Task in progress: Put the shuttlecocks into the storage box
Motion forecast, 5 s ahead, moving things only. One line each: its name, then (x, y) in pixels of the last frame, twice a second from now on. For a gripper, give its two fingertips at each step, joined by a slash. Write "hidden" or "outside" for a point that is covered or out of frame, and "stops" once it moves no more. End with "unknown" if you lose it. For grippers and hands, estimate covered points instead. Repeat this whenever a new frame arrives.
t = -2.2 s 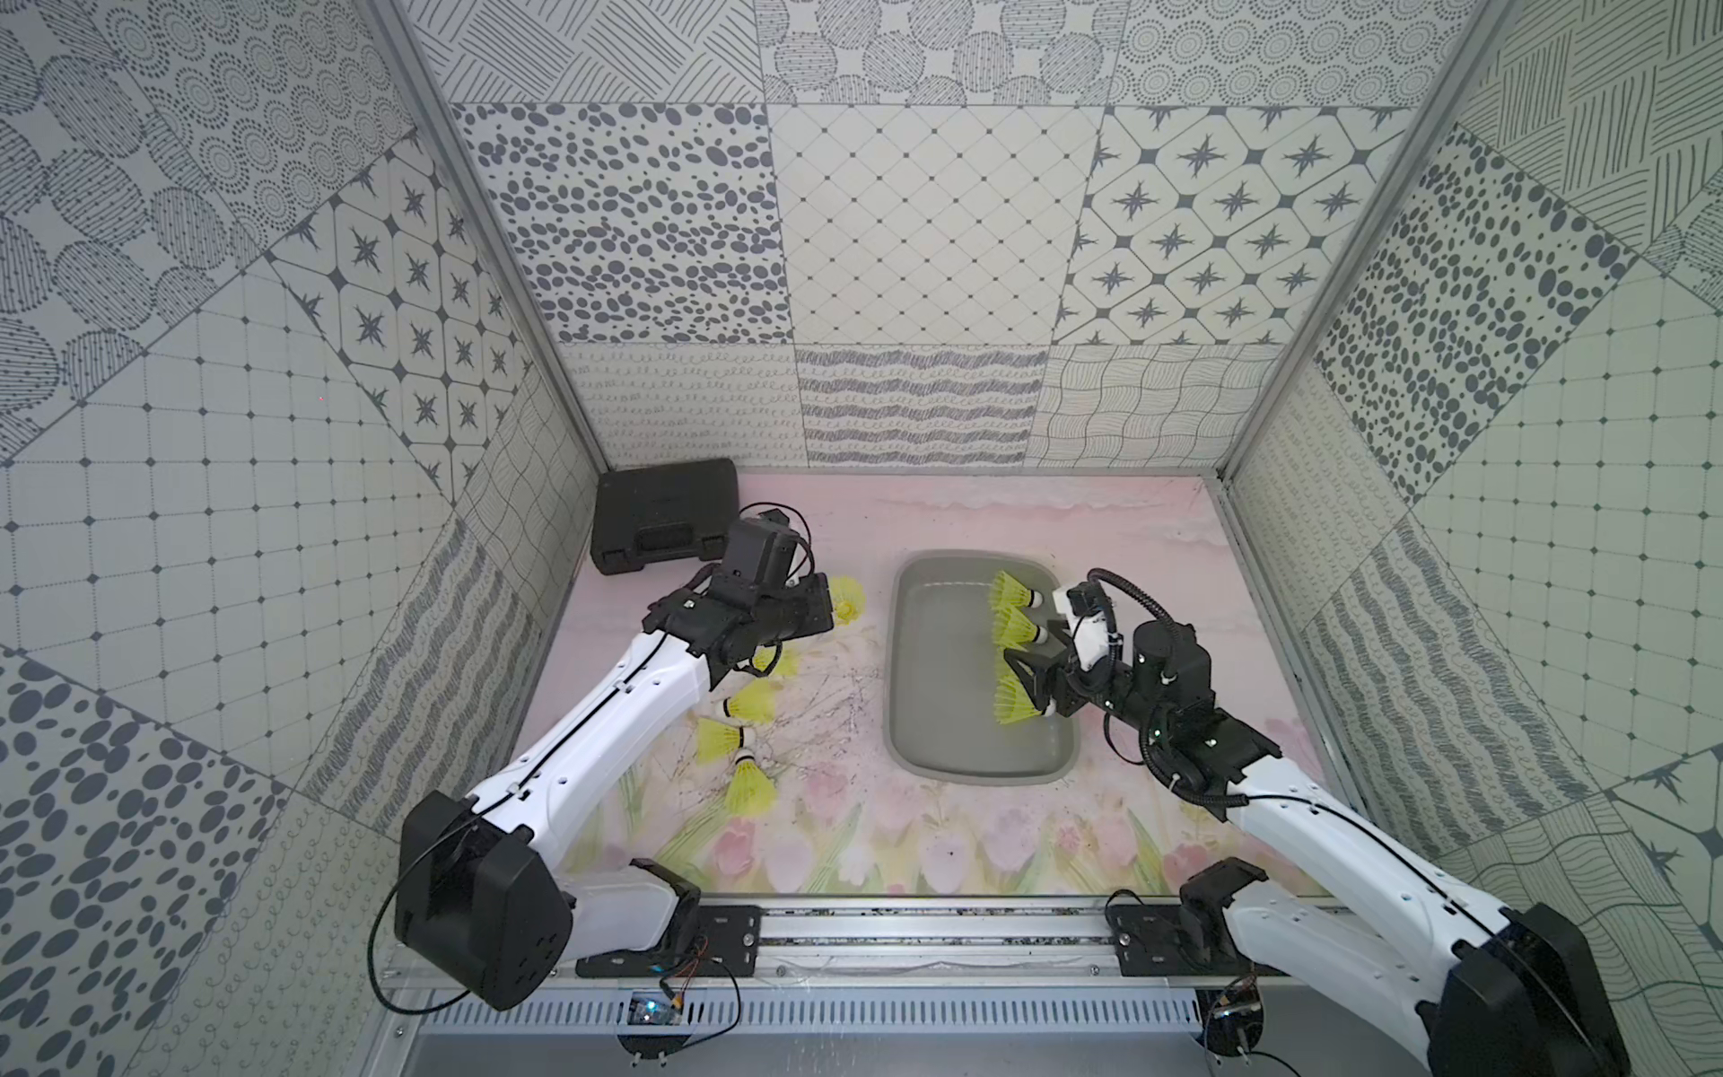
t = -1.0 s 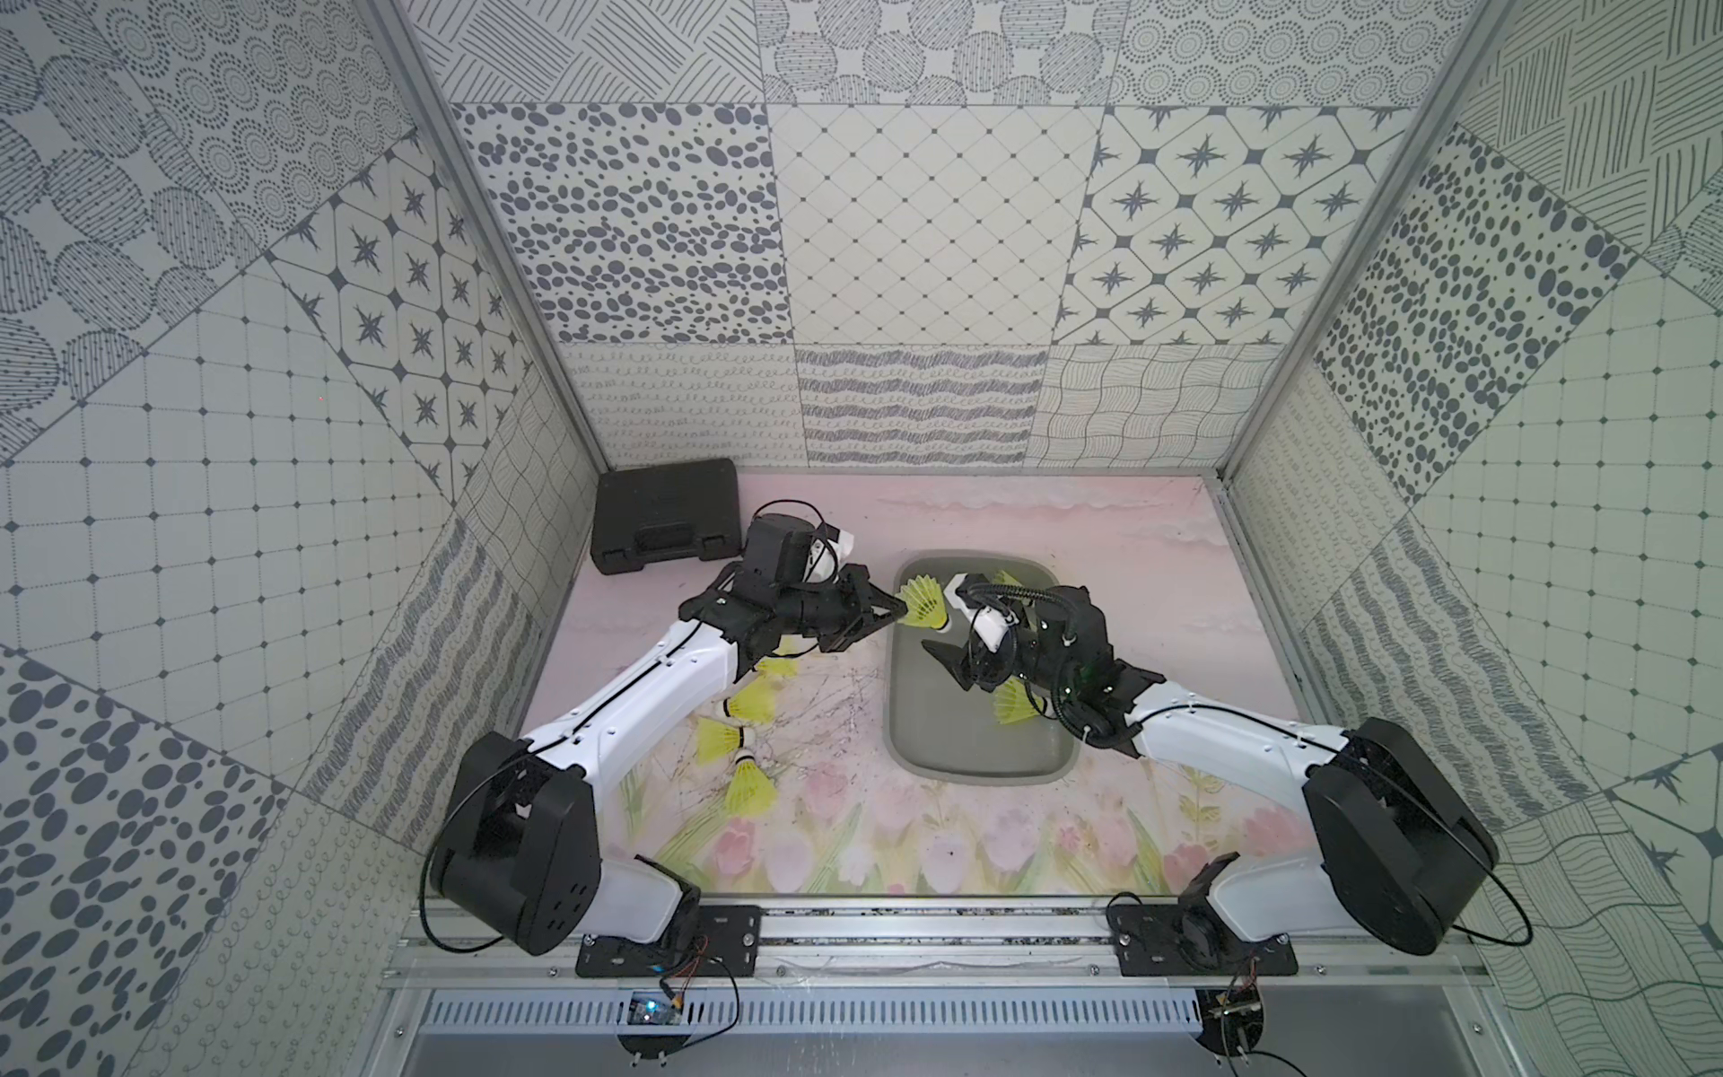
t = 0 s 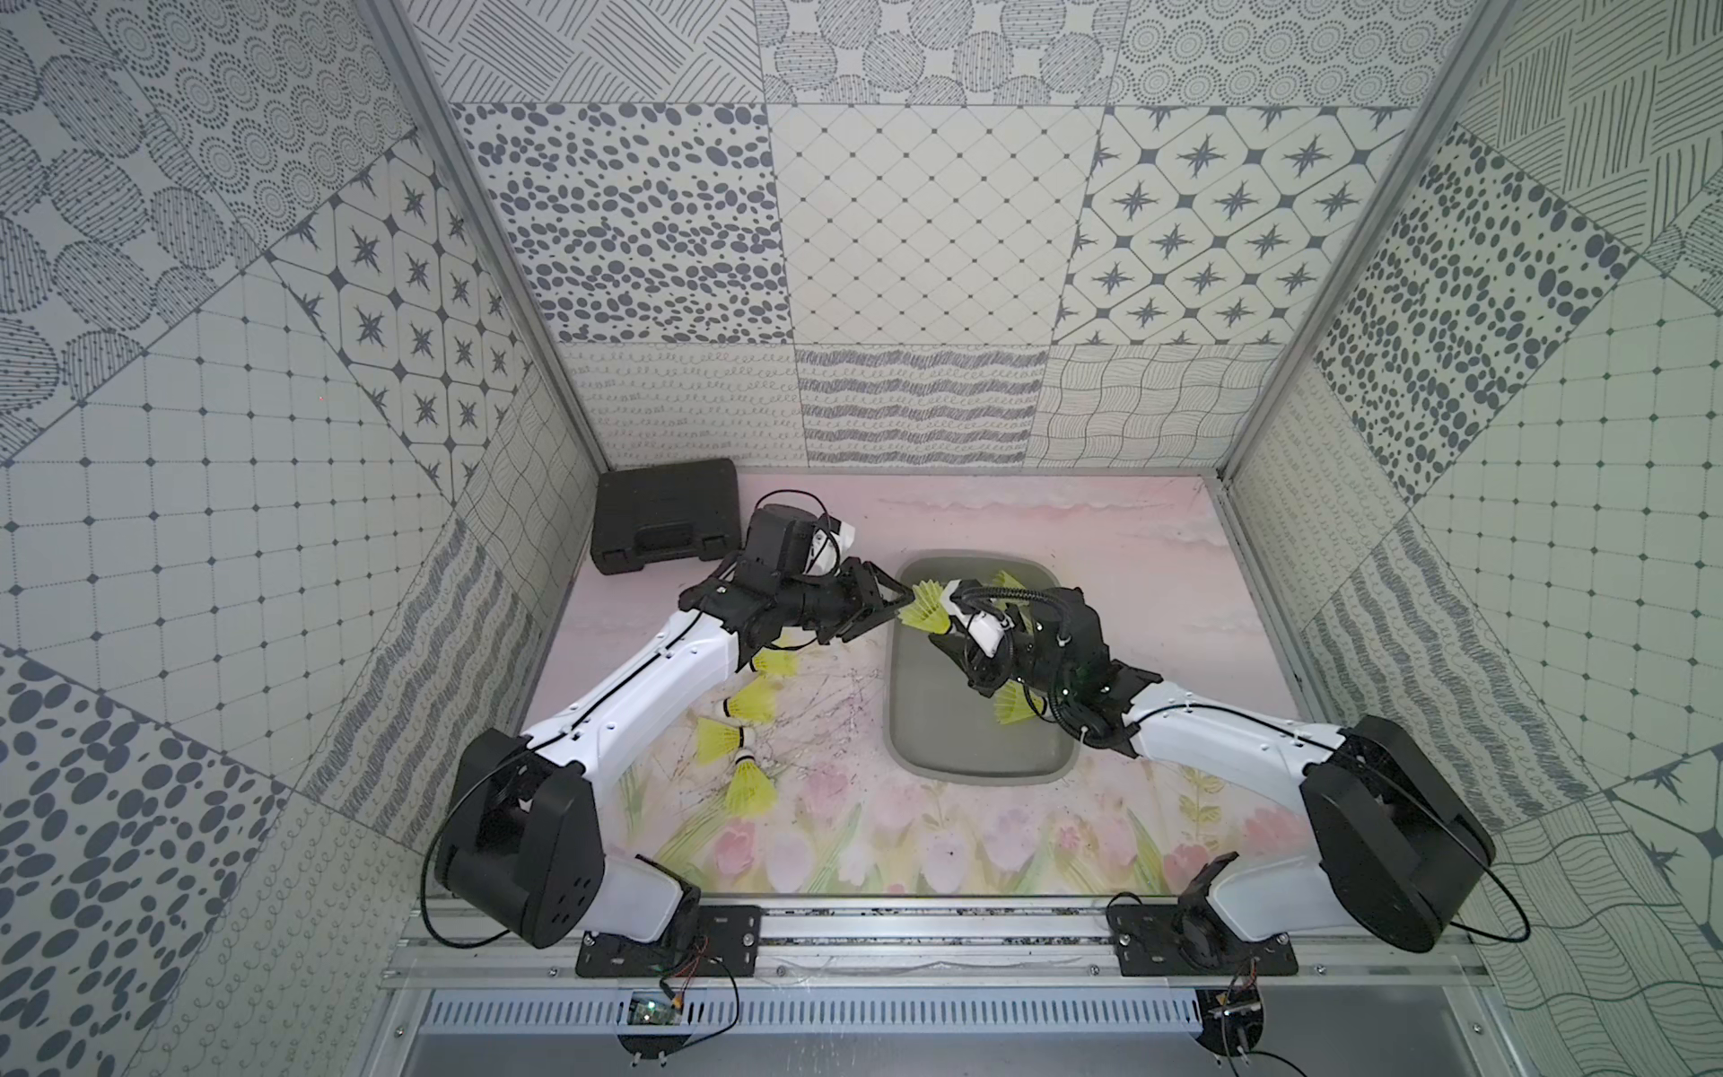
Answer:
yellow shuttlecock: (929, 609) (935, 620) (942, 630) (929, 651) (923, 664) (941, 656) (932, 652) (925, 648) (921, 644) (921, 635) (921, 627)
robot's left gripper: (894, 611)/(912, 596) (879, 593)/(907, 593) (902, 612)/(930, 629) (919, 628)/(939, 645) (926, 637)/(936, 647) (913, 643)/(929, 656) (895, 615)/(918, 628) (842, 599)/(868, 599) (824, 602)/(849, 597) (828, 603)/(852, 597) (856, 582)/(880, 584)
robot's right gripper: (929, 640)/(940, 622) (935, 651)/(947, 636) (938, 663)/(950, 648) (935, 665)/(947, 649) (937, 664)/(944, 655) (949, 659)/(969, 642) (960, 652)/(986, 646) (919, 663)/(953, 660) (907, 663)/(936, 658) (917, 665)/(931, 661) (924, 654)/(936, 644)

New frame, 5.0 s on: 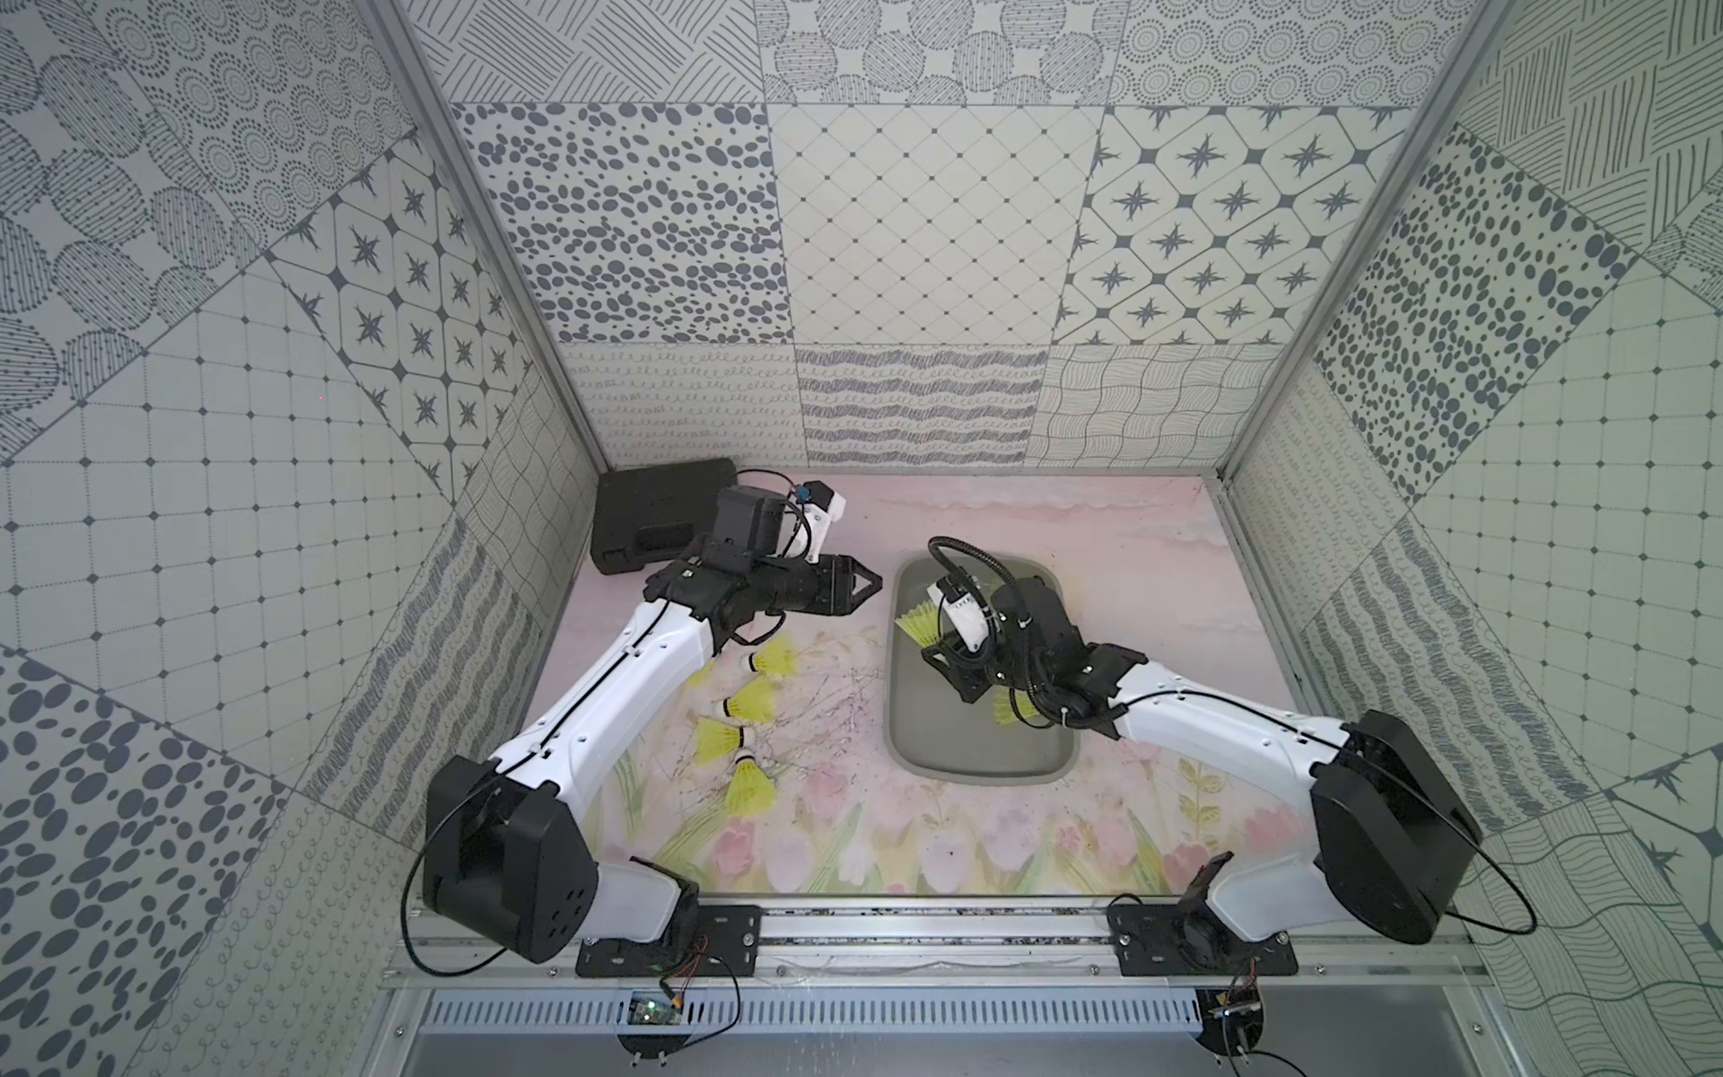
yellow shuttlecock: (921, 627) (918, 654) (918, 657) (928, 652) (938, 648) (956, 665) (980, 696) (1001, 725) (1012, 739) (1021, 752) (1022, 753)
robot's left gripper: (856, 582)/(880, 584) (898, 600)/(918, 621) (913, 635)/(923, 659) (919, 657)/(920, 657) (930, 652)/(930, 653) (947, 634)/(948, 634) (978, 668)/(979, 667) (998, 711)/(998, 710) (1007, 729)/(1008, 729) (1017, 734)/(1017, 733) (1022, 735)/(1023, 734)
robot's right gripper: (924, 654)/(936, 644) (924, 684)/(932, 672) (922, 689)/(930, 677) (922, 690)/(930, 678) (941, 681)/(976, 641) (999, 641)/(1051, 609) (1041, 624)/(1100, 607) (1052, 627)/(1112, 614) stops

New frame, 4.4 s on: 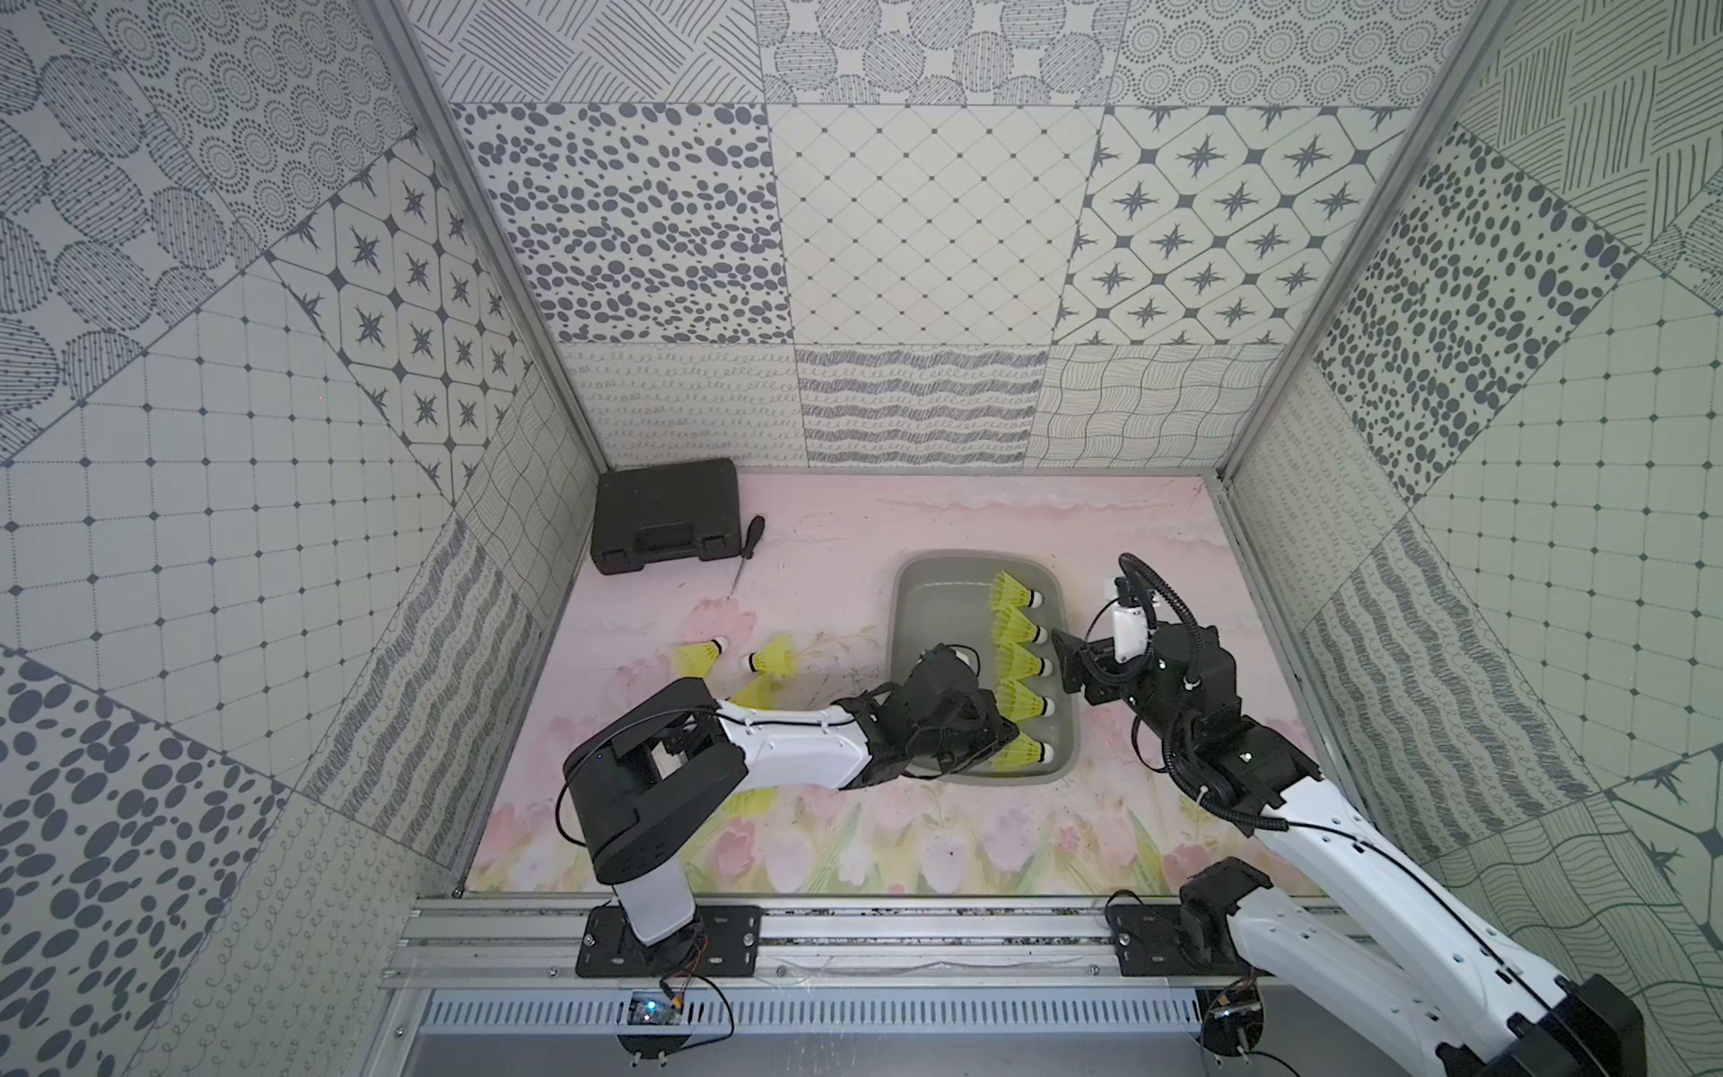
yellow shuttlecock: (770, 660) (770, 660) (770, 660) (770, 660) (770, 660) hidden (770, 660) (772, 660) (795, 646) (844, 611) (881, 601)
robot's left gripper: (1016, 732)/(1017, 732) (1021, 734)/(1022, 734) (1018, 738)/(1030, 728) (1004, 732)/(1029, 717) (901, 669)/(934, 655) (773, 639)/(813, 625) (754, 644)/(793, 637) (765, 648)/(785, 646) (774, 627)/(775, 626) (823, 599)/(824, 599) (861, 601)/(862, 601)
robot's right gripper: (1055, 632)/(1115, 619) (1056, 633)/(1117, 620) (1057, 633)/(1118, 621) (1058, 633)/(1120, 620) (1059, 632)/(1121, 620) (1058, 634)/(1121, 624) (1060, 635)/(1123, 625) (1061, 638)/(1123, 629) (1051, 638)/(1111, 627) (989, 662)/(1031, 627) (932, 662)/(960, 621)

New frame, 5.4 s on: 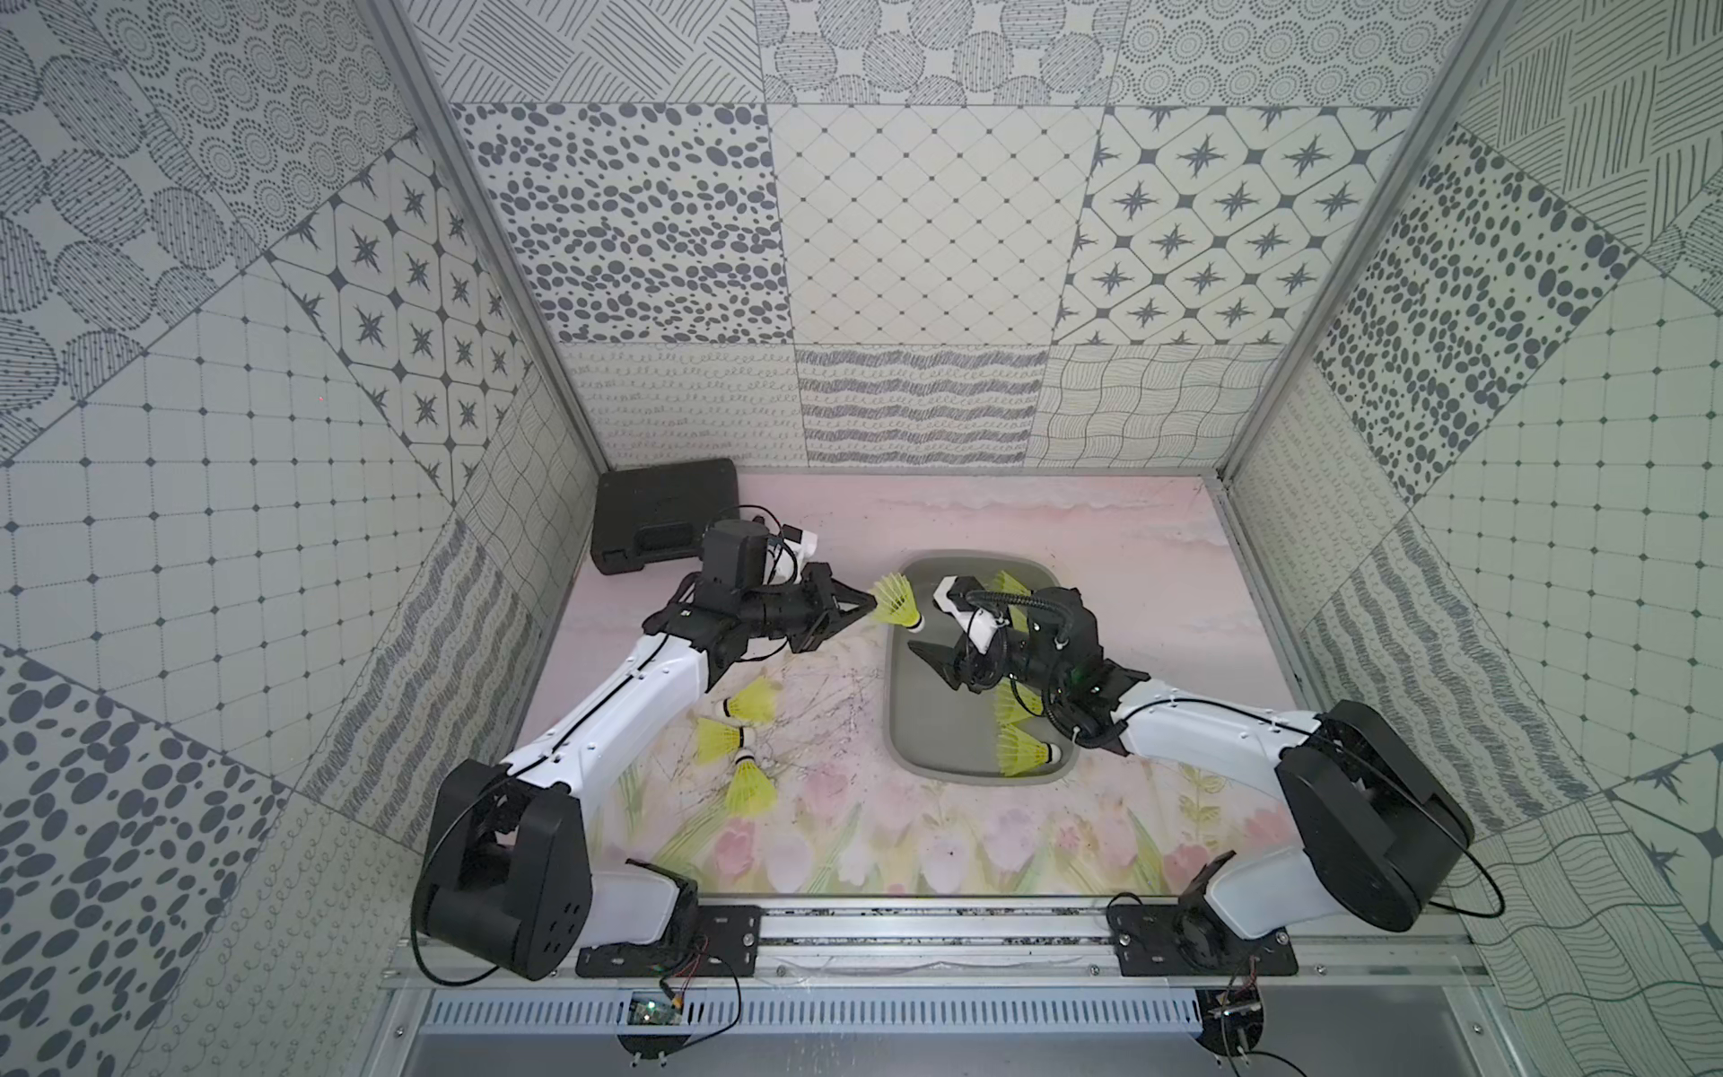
robot's left gripper: (873, 604)/(874, 603) (878, 604)/(878, 603) (879, 603)/(880, 603) (863, 593)/(880, 577) (850, 585)/(880, 597) (877, 612)/(894, 649) (899, 621)/(907, 650) (892, 614)/(901, 645) (886, 604)/(897, 644) (898, 621)/(898, 622) (910, 591)/(911, 591)
robot's right gripper: (908, 646)/(932, 607) (904, 638)/(917, 614) (907, 637)/(916, 620) (909, 638)/(918, 623) (914, 642)/(923, 628) (914, 644)/(924, 629) (914, 646)/(924, 631) (914, 646)/(925, 631) (914, 648)/(925, 633) (914, 651)/(927, 631) (937, 650)/(977, 608)

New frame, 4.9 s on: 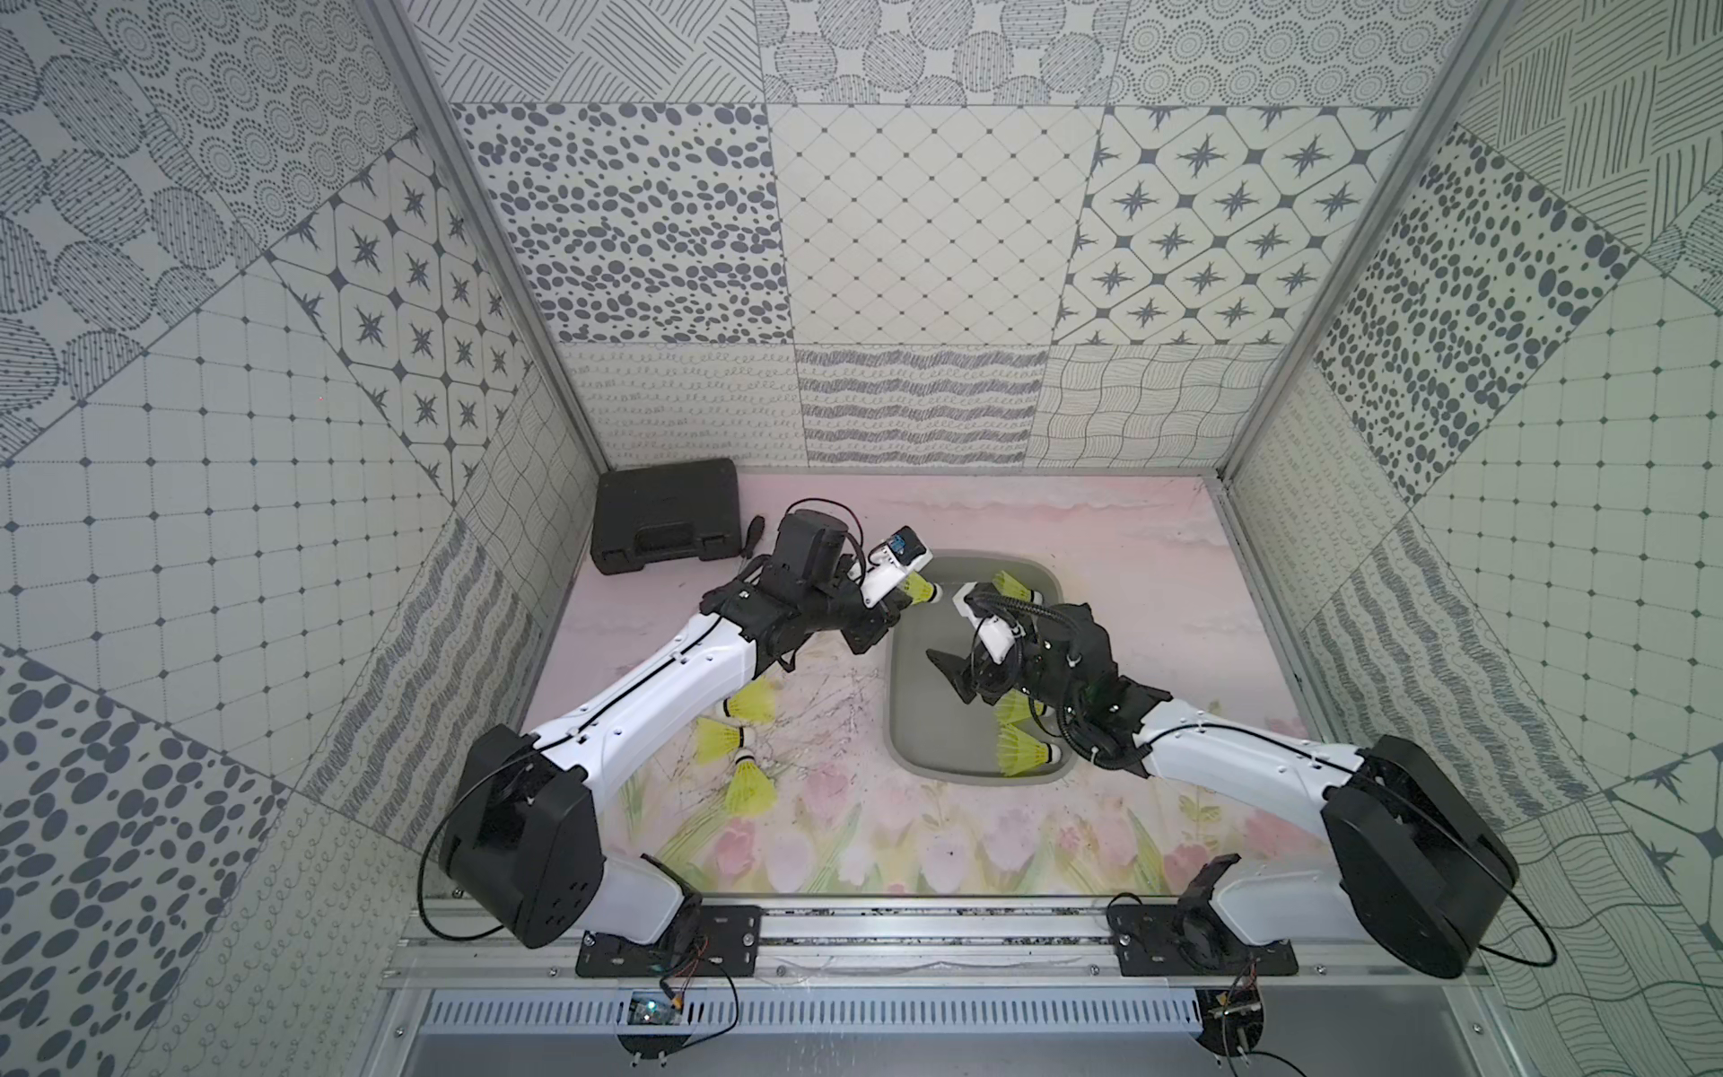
robot's left gripper: (907, 600)/(908, 601) (929, 568)/(929, 569) (947, 581)/(948, 581) (949, 595)/(950, 595) (946, 596)/(947, 595) (943, 595)/(944, 595) (933, 595)/(939, 594) (927, 591)/(940, 591) (917, 583)/(939, 583) (876, 579)/(904, 581) (789, 618)/(825, 617)
robot's right gripper: (927, 655)/(965, 612) (973, 627)/(1025, 591) (1005, 633)/(1062, 603) stops

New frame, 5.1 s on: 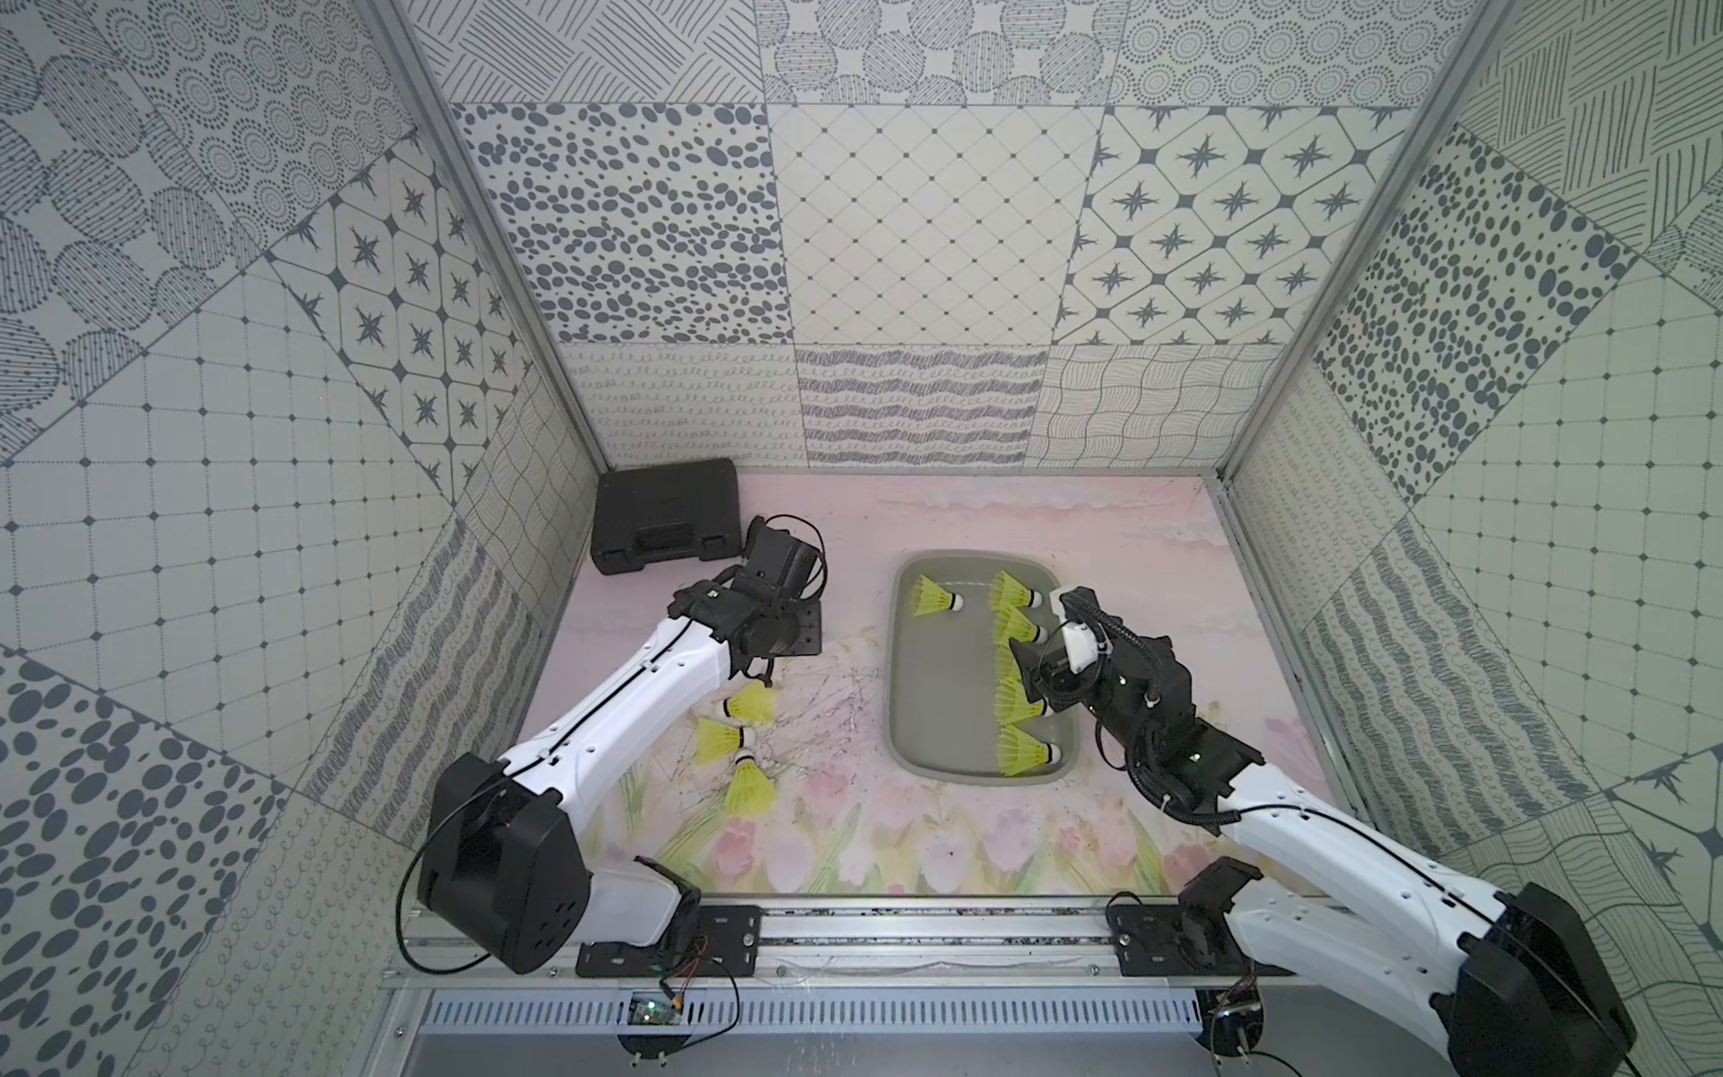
yellow shuttlecock: (748, 703) (748, 703) hidden hidden hidden (835, 638) (880, 622) (894, 622) (902, 621) stops
robot's left gripper: (775, 629)/(811, 628) (735, 677)/(776, 671) (735, 700)/(761, 697) (740, 703)/(751, 702) (752, 678)/(753, 678) (817, 644)/(818, 643) (868, 632)/(869, 631) (882, 634)/(883, 633) (887, 635)/(888, 635) (873, 633)/(891, 618) (844, 596)/(871, 595)
robot's right gripper: (1013, 640)/(1071, 613) (1014, 640)/(1072, 613) (1014, 639)/(1073, 613) (1014, 639)/(1073, 613) (1008, 644)/(1064, 615) (955, 677)/(993, 635) (908, 665)/(936, 617) (899, 655)/(920, 614) (901, 646)/(914, 622) stops

